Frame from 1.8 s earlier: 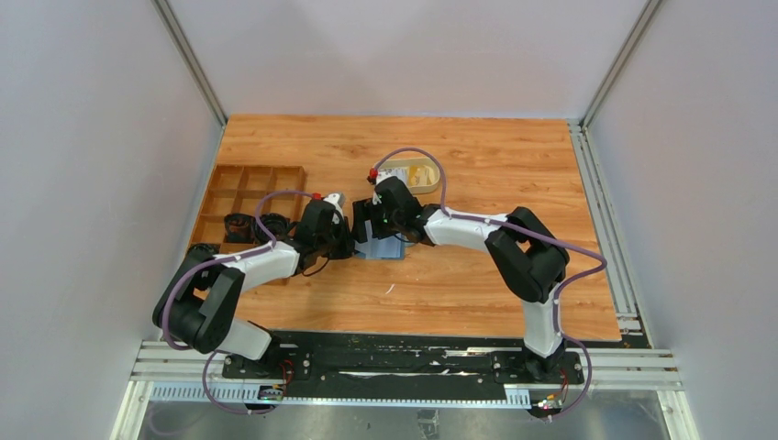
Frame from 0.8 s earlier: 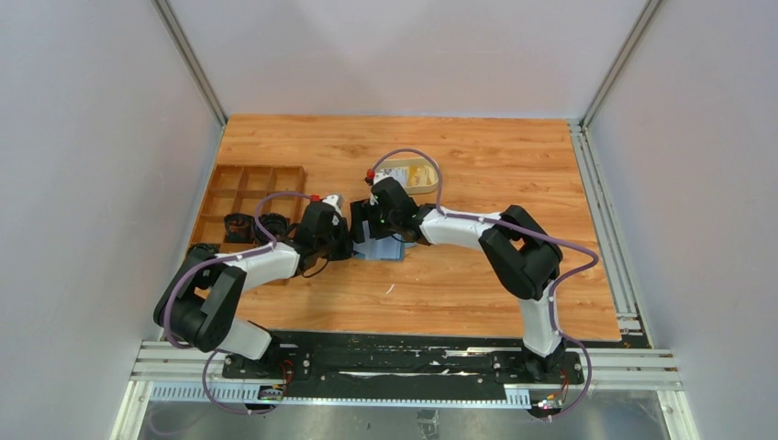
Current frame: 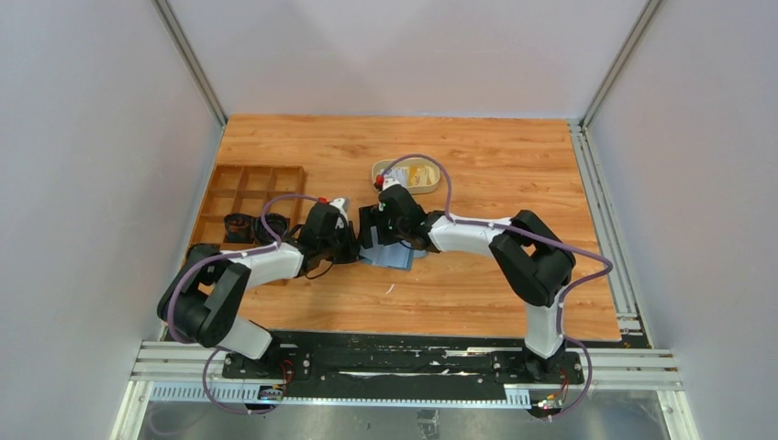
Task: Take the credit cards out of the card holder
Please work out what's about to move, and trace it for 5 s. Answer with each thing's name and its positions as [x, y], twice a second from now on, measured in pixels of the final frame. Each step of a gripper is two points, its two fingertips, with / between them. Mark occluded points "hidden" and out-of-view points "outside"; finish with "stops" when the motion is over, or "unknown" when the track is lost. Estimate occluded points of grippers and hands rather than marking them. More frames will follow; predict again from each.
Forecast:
blue card holder: [387, 249] [387, 247] [385, 247] [386, 247] [387, 246] [389, 241] [391, 235] [391, 233] [390, 233] [388, 235] [385, 238]
robot's right gripper: [363, 239]/[389, 233] [384, 247]/[411, 237] [414, 256]/[442, 245] [404, 212]/[435, 201] [368, 225]/[391, 222] [361, 234]/[378, 238] [367, 236]/[385, 240] [368, 226]/[387, 231] [369, 222]/[387, 230] [365, 222]/[380, 233] [364, 226]/[377, 236]

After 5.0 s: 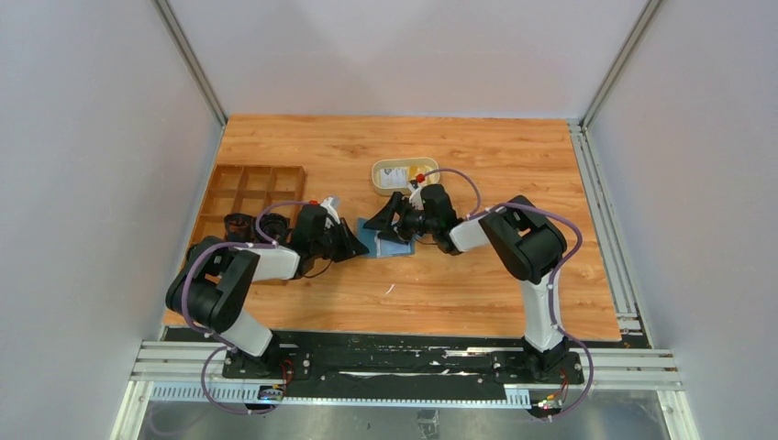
blue card holder: [384, 238] [391, 234] [406, 192] [417, 169] [416, 160] [420, 157] [422, 156] [421, 159] [423, 158] [418, 156] [407, 155]
robot's left gripper: [367, 250]/[368, 250] [376, 248]/[376, 248] [391, 205]/[391, 204] [404, 174]/[404, 174] [404, 171]/[404, 171] [405, 170]/[405, 170] [405, 170]/[405, 170] [406, 171]/[406, 171] [405, 171]/[405, 171] [404, 170]/[404, 170] [406, 177]/[406, 177]
robot's right gripper: [364, 226]/[377, 235] [371, 226]/[380, 235] [398, 170]/[406, 176] [413, 155]/[423, 160] [422, 149]/[432, 155] [431, 139]/[440, 140] [424, 144]/[431, 147] [415, 150]/[421, 153] [406, 156]/[412, 159] [398, 154]/[404, 157] [390, 155]/[397, 158]

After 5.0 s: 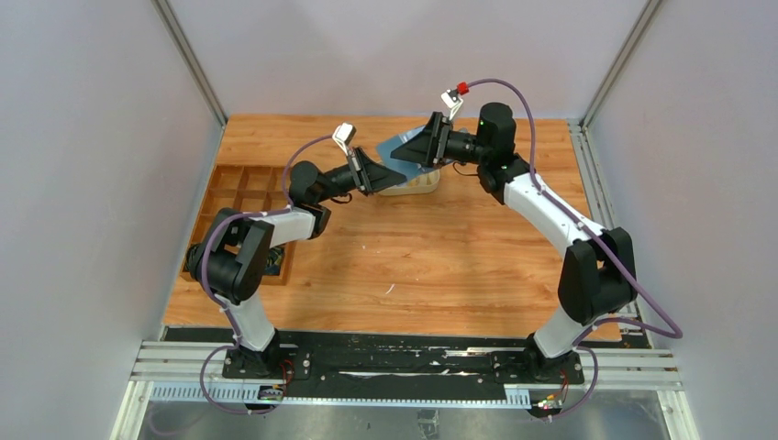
blue card holder: [407, 154] [411, 158] [415, 161] [417, 159] [417, 161] [418, 166] [413, 179] [401, 218] [392, 243] [388, 250] [386, 252]
white credit card: hidden hidden hidden hidden hidden [436, 146] [447, 139] [435, 139] [412, 149] [394, 165] [389, 173]
robot's left gripper: [406, 177]/[406, 177] [410, 182]/[410, 182] [410, 183]/[410, 183] [410, 183]/[410, 183] [410, 182]/[410, 182] [409, 181]/[409, 181] [408, 185]/[408, 185] [396, 222]/[396, 222] [379, 263]/[380, 263] [370, 267]/[371, 267] [361, 267]/[371, 267]
robot's right gripper: [390, 155]/[397, 158] [400, 158]/[405, 161] [413, 158]/[418, 161] [414, 157]/[416, 158] [417, 157]/[417, 157] [451, 141]/[451, 141] [465, 134]/[465, 134] [464, 136]/[464, 136] [416, 147]/[417, 147] [406, 159]/[406, 160] [395, 169]/[396, 169]

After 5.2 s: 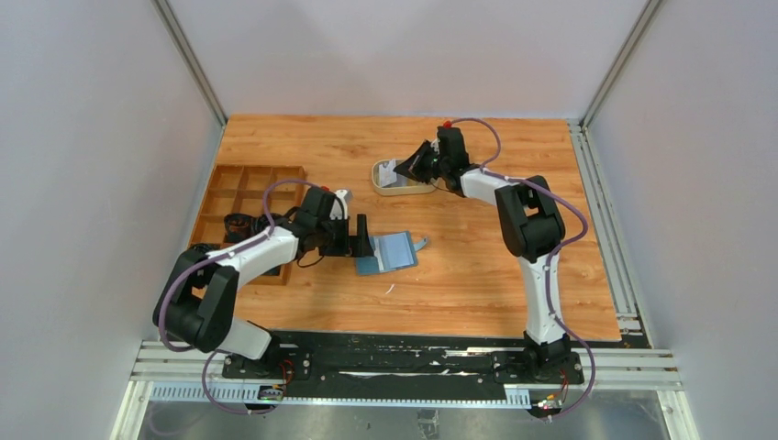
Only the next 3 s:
robot's left gripper: [345, 252]/[373, 252] [328, 228]/[359, 228] [327, 232]/[358, 231] [326, 231]/[358, 231] [318, 196]/[349, 196] [303, 169]/[336, 168] [293, 167]/[328, 169]
robot's right gripper: [396, 170]/[396, 170] [394, 167]/[395, 167] [395, 164]/[397, 166] [392, 155]/[402, 163] [417, 146]/[439, 146] [452, 179]/[480, 179] [453, 185]/[480, 185]

